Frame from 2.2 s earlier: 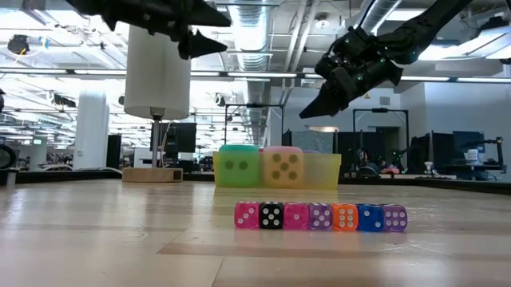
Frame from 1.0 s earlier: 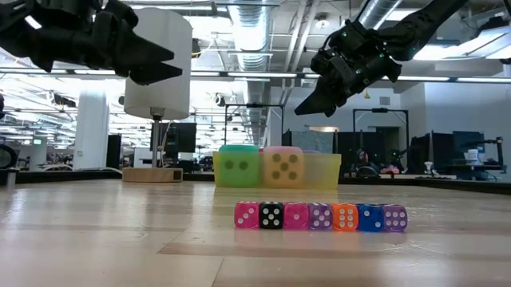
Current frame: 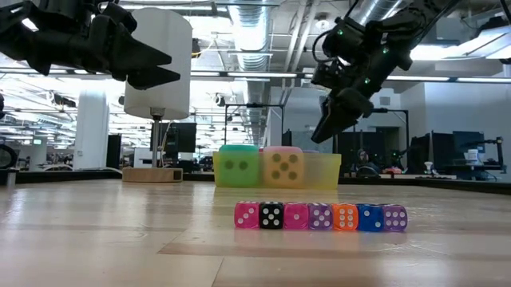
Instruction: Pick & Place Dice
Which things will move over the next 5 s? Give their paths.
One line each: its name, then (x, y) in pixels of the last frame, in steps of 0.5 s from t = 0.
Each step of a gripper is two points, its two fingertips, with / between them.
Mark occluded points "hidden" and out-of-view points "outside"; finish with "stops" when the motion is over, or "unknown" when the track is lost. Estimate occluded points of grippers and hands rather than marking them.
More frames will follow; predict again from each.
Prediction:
large teal die: (239, 166) (239, 166) (234, 165) (230, 165) (223, 164) (219, 163) stops
robot's right gripper: (313, 143)/(311, 141) (316, 172)/(313, 169) (314, 170)/(313, 170) (318, 172)/(318, 172) (327, 172)/(326, 172) (322, 168)/(318, 169) (313, 112)/(306, 116) (319, 67)/(317, 69) (336, 69)/(336, 69) (339, 98)/(339, 98) (328, 93)/(328, 94)

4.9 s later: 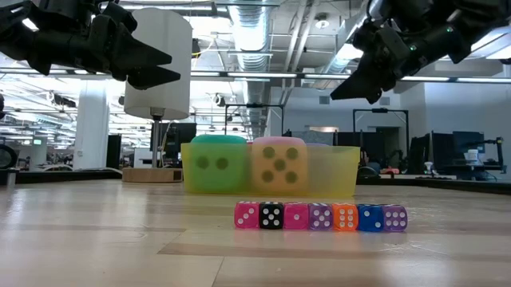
robot's left gripper: (180, 76)/(171, 61) (180, 76)/(171, 61) (180, 76)/(171, 61) (180, 76)/(171, 61) (180, 76)/(171, 61) (180, 76)/(171, 61) (180, 76)/(171, 61) (179, 76)/(169, 63) (171, 81)/(161, 70) (162, 84)/(157, 75) (161, 91)/(158, 84)
robot's right gripper: (330, 95)/(330, 96) (317, 71)/(317, 71) (318, 74)/(318, 74) (317, 73)/(317, 73) (318, 75)/(318, 75) (318, 74)/(318, 75) (318, 74)/(318, 75) (318, 71)/(318, 71) (317, 56)/(317, 56) (323, 60)/(323, 60) (304, 91)/(304, 91)

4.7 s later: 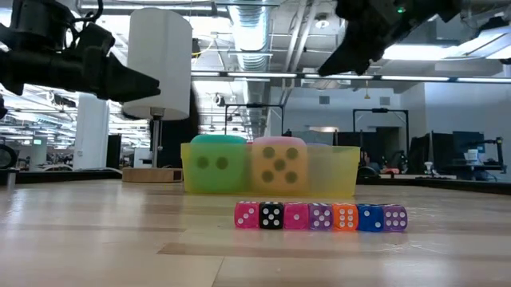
robot's right gripper: (318, 73)/(318, 73) (307, 97)/(307, 97) (353, 114)/(353, 114) (396, 140)/(396, 140) (385, 167)/(381, 171) (392, 165)/(381, 173) (400, 189)/(385, 190) (389, 196)/(375, 195) (403, 237)/(384, 229) (403, 237)/(390, 231) (408, 239)/(396, 233)

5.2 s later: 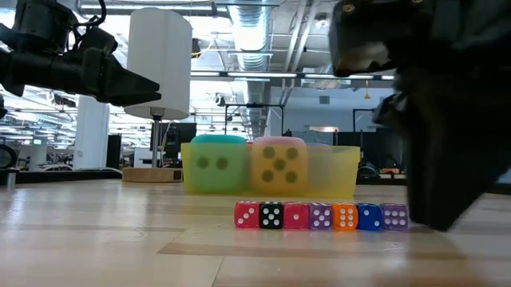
robot's right gripper: (434, 232)/(419, 226) (434, 198)/(425, 196) (406, 189)/(399, 188) (408, 190)/(400, 189) (404, 200)/(394, 197) (400, 224)/(394, 218) (401, 225)/(394, 218) (392, 222)/(387, 215) (392, 222)/(387, 215) (392, 222)/(386, 215) (395, 248)/(387, 236)

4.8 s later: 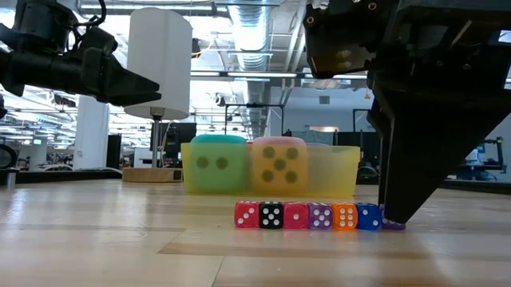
small purple die: (392, 217) (392, 217) (392, 217) (423, 185) (370, 109) (314, 89) (272, 84) (250, 92) (238, 106) (226, 119) (227, 121)
robot's left gripper: (161, 96)/(159, 88) (161, 96)/(159, 88) (161, 96)/(159, 88) (161, 96)/(159, 88) (161, 96)/(159, 88) (161, 96)/(159, 88) (161, 96)/(159, 88) (161, 95)/(159, 87) (162, 85)/(161, 76) stops
robot's right gripper: (393, 222)/(387, 216) (398, 246)/(390, 235) (401, 246)/(396, 241) (418, 196)/(412, 194) (367, 118)/(364, 117) (307, 94)/(305, 93) (277, 92)/(276, 93) (229, 84)/(229, 85) (216, 104)/(217, 105) (221, 121)/(222, 122) (224, 131)/(225, 131)

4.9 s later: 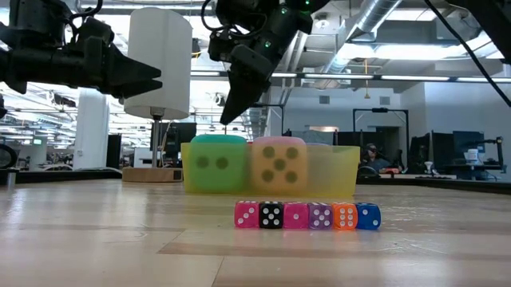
small purple die: (226, 120) (231, 128) stops
robot's left gripper: (162, 85)/(161, 75) (162, 85)/(161, 75) (162, 85)/(161, 75) (162, 85)/(161, 75) (162, 85)/(161, 75) (162, 84)/(161, 74) (162, 85)/(161, 77) (162, 82)/(161, 79) (164, 82)/(164, 82) (175, 84)/(175, 84) (201, 102)/(201, 102)
robot's right gripper: (222, 123)/(222, 124) (227, 134)/(228, 135) stops

